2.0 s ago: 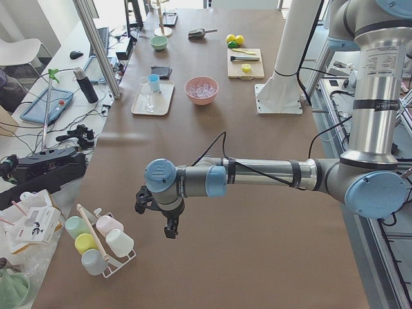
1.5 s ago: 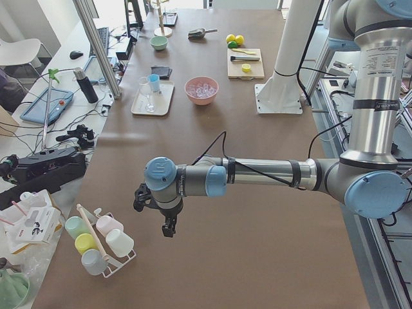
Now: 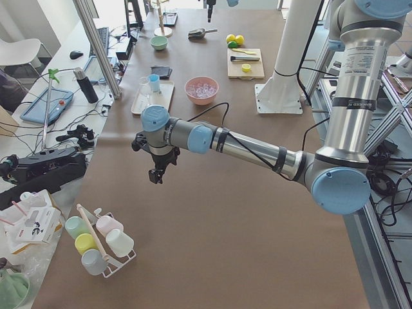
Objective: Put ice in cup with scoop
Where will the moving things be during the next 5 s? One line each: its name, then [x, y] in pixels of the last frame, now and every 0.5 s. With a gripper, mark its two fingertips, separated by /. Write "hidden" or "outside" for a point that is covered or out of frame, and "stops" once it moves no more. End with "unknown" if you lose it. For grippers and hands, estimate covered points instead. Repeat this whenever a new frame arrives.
metal scoop: [200, 33] [200, 33] [200, 33] [200, 33] [199, 33] [199, 32] [198, 32] [193, 33] [191, 33] [191, 37] [192, 43]
robot's left gripper: [160, 182]/[174, 165] [158, 153]/[174, 141] [166, 128]/[183, 120] [174, 115]/[191, 111] [177, 108]/[194, 107] [181, 105]/[197, 106] [180, 108]/[196, 110] [179, 109]/[194, 110] [184, 107]/[198, 108] [186, 108]/[200, 108] [188, 107]/[202, 107]
robot's right gripper: [210, 26]/[211, 20] [211, 32]/[212, 27] [213, 36]/[213, 30] [213, 39]/[214, 34] [215, 38]/[216, 35] [216, 37]/[216, 36] [215, 36]/[215, 35] [210, 36]/[210, 35] [209, 35]/[208, 34] [207, 33]/[205, 32] [205, 34]/[204, 33]

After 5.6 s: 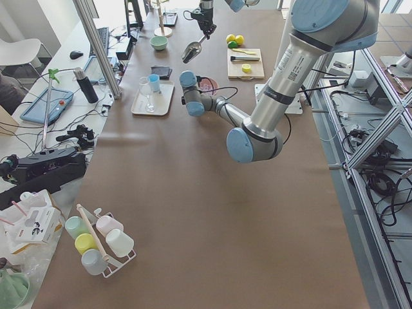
metal scoop: [193, 50] [201, 54] [207, 58] [207, 61] [207, 62] [206, 62] [206, 61] [207, 57] [205, 61] [203, 66] [202, 69]
robot's right gripper: [209, 42]/[206, 41] [213, 40]/[211, 39] [217, 41]/[214, 40] [216, 41]/[213, 41] [213, 43]/[209, 42] [210, 47]/[206, 47] [213, 39]/[209, 38] [213, 36]/[210, 36] [210, 42]/[207, 42] [209, 47]/[205, 47] [209, 54]/[205, 53]

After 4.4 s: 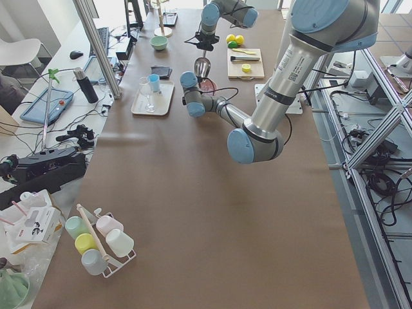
metal scoop: [203, 65] [202, 69] [201, 72] [201, 75] [202, 77] [202, 79] [203, 79] [202, 78] [201, 77] stops
robot's right gripper: [209, 47]/[205, 46] [209, 53]/[205, 52] [208, 58]/[204, 57] [208, 61]/[205, 60] [208, 66]/[205, 65] [210, 69]/[207, 68] stops

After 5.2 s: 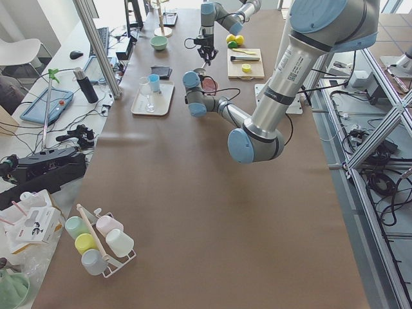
metal scoop: [199, 73] [197, 70] [194, 67] [184, 62] [175, 62] [167, 62] [165, 62] [164, 62] [163, 61] stops
robot's left gripper: [193, 106]/[207, 105] [193, 111]/[207, 110] [190, 112]/[204, 111] [180, 117]/[195, 115] [163, 129]/[179, 125] [148, 159]/[164, 149] [149, 194]/[162, 178] [157, 237]/[166, 214] [173, 248]/[179, 224] [181, 244]/[185, 220] [184, 238]/[183, 214]
robot's right gripper: [210, 68]/[207, 68] [211, 66]/[208, 66] [208, 62]/[206, 61] [201, 57]/[198, 57] [191, 56]/[189, 55] [185, 58]/[184, 57] [181, 57]/[180, 56] [182, 56]/[180, 55] [183, 53]/[181, 52] [182, 51]/[180, 50] [179, 50]/[178, 49]

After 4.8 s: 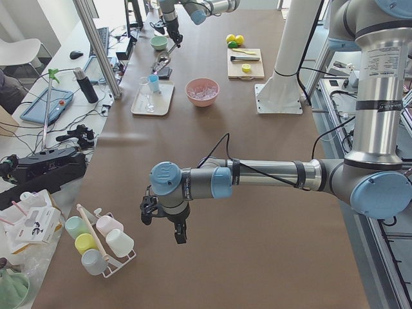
metal scoop: [163, 59] [161, 60] [162, 57] [163, 55] [167, 50] [177, 40] [187, 30] [194, 24] [196, 25] [197, 27] [198, 30]
robot's right gripper: [180, 50]/[178, 49] [178, 50]/[176, 48] [177, 48]/[174, 47] [177, 47]/[175, 46] [184, 38]/[182, 37] [197, 29]/[197, 28] [207, 27]/[207, 26] [212, 27]/[212, 25] [212, 28]/[212, 27] stops

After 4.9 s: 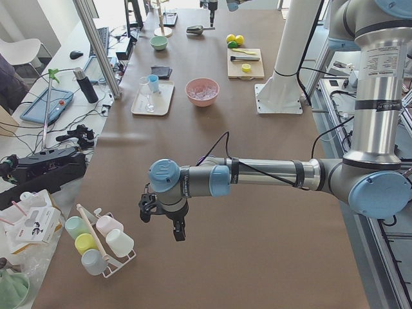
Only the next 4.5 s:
robot's right gripper: [212, 30]/[213, 29] [213, 30]/[214, 26] [214, 22]/[214, 18] [218, 13]/[218, 8] stops

